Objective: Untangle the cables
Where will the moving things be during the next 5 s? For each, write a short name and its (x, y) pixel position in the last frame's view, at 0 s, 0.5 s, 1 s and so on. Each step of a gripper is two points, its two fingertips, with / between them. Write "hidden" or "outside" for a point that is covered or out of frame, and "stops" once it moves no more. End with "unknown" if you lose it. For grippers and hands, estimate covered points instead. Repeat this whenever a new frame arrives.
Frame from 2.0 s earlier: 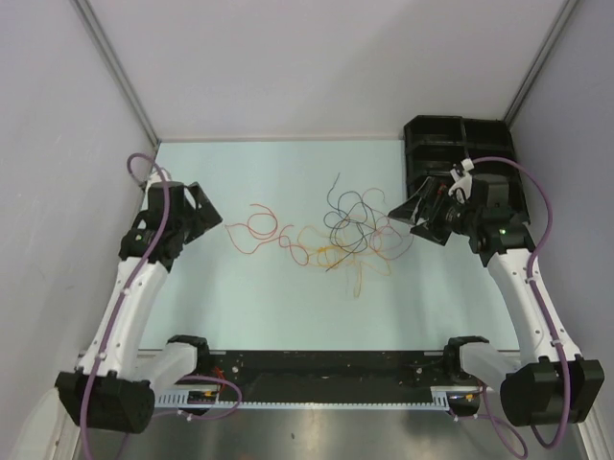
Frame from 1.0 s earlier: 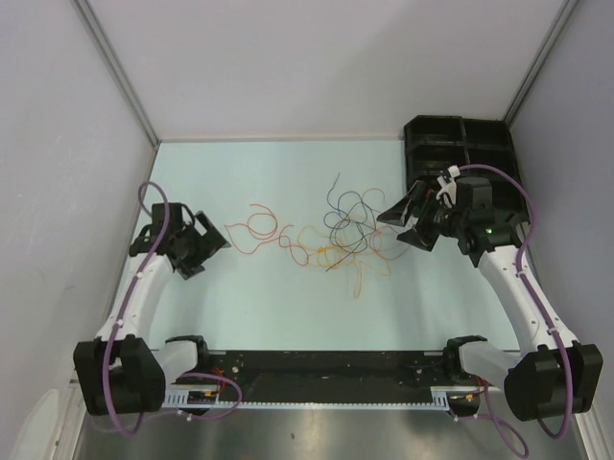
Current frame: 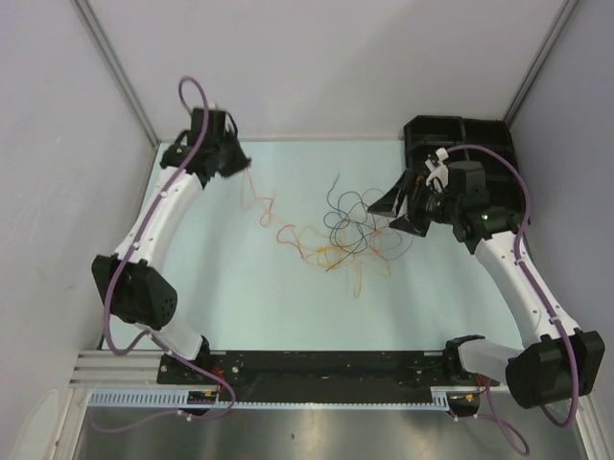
red-orange cable: (272, 216) (267, 129) (275, 200) (273, 203) (274, 205) (285, 189) (350, 145) (428, 118) (466, 155) (498, 152) (510, 159)
robot's left gripper: (248, 165)/(248, 165) (246, 95)/(246, 95) (257, 118)/(257, 118) (255, 137)/(255, 137) (256, 139)/(256, 139) (250, 155)/(268, 124) (230, 190)/(251, 163) (234, 199)/(256, 175) (252, 200)/(275, 177) (269, 193)/(293, 172) (285, 195)/(310, 176)
robot's right gripper: (369, 209)/(388, 223) (343, 155)/(367, 157) (304, 172)/(332, 163) (267, 179)/(292, 167) (265, 168)/(271, 164) (271, 151)/(271, 151) (359, 79)/(359, 79) (438, 36)/(438, 36) (498, 34)/(498, 34) (551, 43)/(551, 43) (561, 46)/(561, 46)

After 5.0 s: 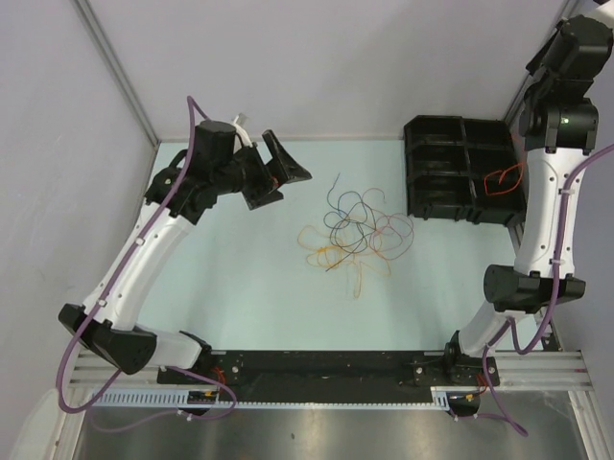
red-orange cable: (510, 158) (508, 165) (516, 165) (510, 174) (506, 178) (501, 185) (496, 191) (496, 196) (497, 199) (500, 201) hidden
robot's left gripper: (284, 195)/(310, 176) (292, 197)/(318, 179) (295, 198)/(321, 180) (297, 197)/(324, 179) (302, 195)/(329, 178) (305, 193)/(332, 175) (306, 193)/(333, 176) (299, 200)/(326, 183) (291, 201)/(318, 184) (271, 201)/(300, 188) (298, 216)/(329, 215)
robot's right gripper: (559, 48)/(559, 48) (573, 39)/(573, 39) (575, 46)/(575, 46) (562, 68)/(562, 68) (552, 80)/(552, 80) (527, 112)/(527, 112) (505, 150)/(505, 150) (500, 175)/(500, 175) (490, 197)/(490, 197) (492, 155)/(509, 173) (475, 158)/(501, 182)

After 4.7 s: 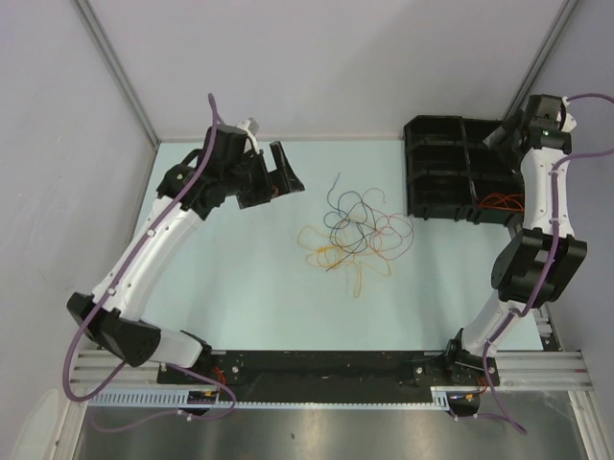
dark brown cable: (352, 233) (352, 233) (352, 233) (351, 233) (350, 234) (349, 234) (354, 221) (359, 204) (358, 204) (362, 211) (368, 215)
robot's left gripper: (271, 198)/(302, 188) (310, 229)/(341, 232) (337, 236)/(364, 245) (354, 237)/(376, 247) (365, 238)/(366, 239) (354, 241)/(363, 246) (361, 240)/(361, 240) (359, 169)/(359, 169) (361, 204)/(361, 204) (366, 205)/(366, 205) (367, 203)/(367, 203)
robot's right gripper: (491, 149)/(515, 174) (463, 176)/(490, 200) (455, 200)/(480, 223) (453, 204)/(478, 227) (454, 204)/(479, 226) (450, 204)/(475, 226) (448, 202)/(473, 224) (427, 146)/(446, 165) (377, 160)/(392, 177) (365, 168)/(379, 183) (385, 165)/(399, 182)

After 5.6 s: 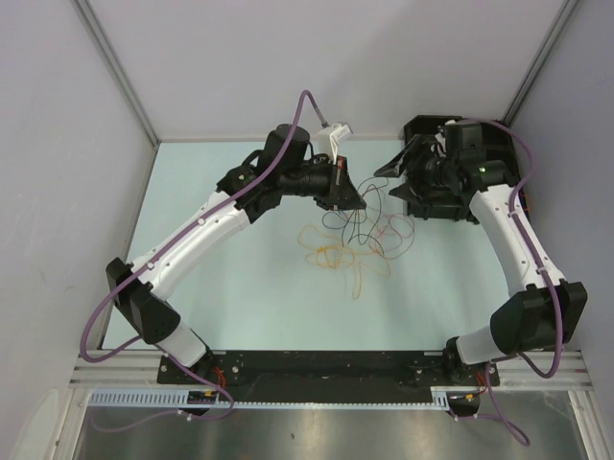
dark brown cable: (366, 216) (366, 222) (404, 172) (456, 130) (518, 105) (536, 94) (545, 96) (534, 117) (521, 131) (508, 143) (517, 139)
robot's left gripper: (366, 205)/(366, 205) (358, 201)/(372, 207) (316, 228)/(339, 239) (301, 221)/(329, 234) (297, 212)/(325, 226) (295, 213)/(324, 226) (299, 217)/(329, 226) (299, 220)/(330, 227) (288, 233)/(319, 236) (282, 240)/(314, 241) (283, 240)/(314, 241)
robot's right gripper: (377, 174)/(390, 191) (378, 177)/(378, 177) (432, 94)/(432, 94) (504, 45)/(504, 45) (561, 13)/(561, 13) (589, 10)/(589, 10) (589, 18)/(589, 18) (566, 38)/(566, 38) (549, 41)/(549, 41) (508, 97)/(508, 97) (539, 95)/(539, 95)

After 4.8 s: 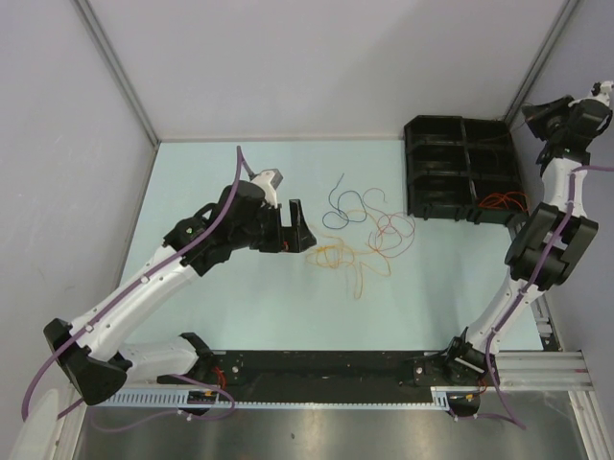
dark brown cable: (502, 149) (526, 134) (524, 135) (518, 133) (506, 154) (500, 160) stops
robot's left gripper: (282, 240)/(314, 240) (285, 242)/(315, 242) (279, 251)/(309, 250) (283, 248)/(312, 247) (286, 249)/(315, 248) (286, 248)/(315, 248) (285, 248)/(314, 249) (278, 251)/(307, 252) (277, 252)/(306, 254) (278, 247)/(308, 248) (280, 243)/(311, 247)
robot's right gripper: (525, 109)/(525, 109) (572, 85)/(572, 85) (555, 94)/(555, 94) (547, 84)/(547, 84) (530, 119)/(530, 119) (505, 134)/(505, 134) (490, 137)/(490, 137) (509, 140)/(509, 140) (505, 143)/(505, 143) (507, 158)/(511, 161) (527, 138)/(539, 152)

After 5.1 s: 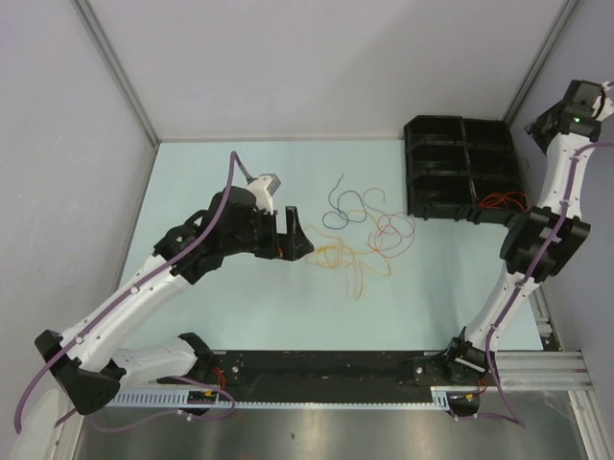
yellow cable: (356, 263) (356, 263) (356, 263) (356, 263) (356, 258) (356, 243) (359, 219) (377, 210) (368, 221) (368, 207) (362, 225)
robot's left gripper: (281, 243)/(312, 247) (307, 254)/(336, 262) (326, 261)/(355, 270) (339, 264)/(366, 268) (354, 274)/(354, 274) (368, 203)/(368, 203) (353, 160)/(353, 160) (371, 170)/(371, 170) (368, 167)/(368, 167) stops
robot's right gripper: (533, 135)/(546, 150) (475, 163)/(487, 179) (454, 208)/(468, 224) (447, 231)/(462, 246) (445, 246)/(461, 260) (428, 221)/(440, 233) (417, 159)/(421, 170) (389, 164)/(393, 171) (380, 170)/(384, 176) (382, 156)/(378, 157) (382, 152)/(375, 148)

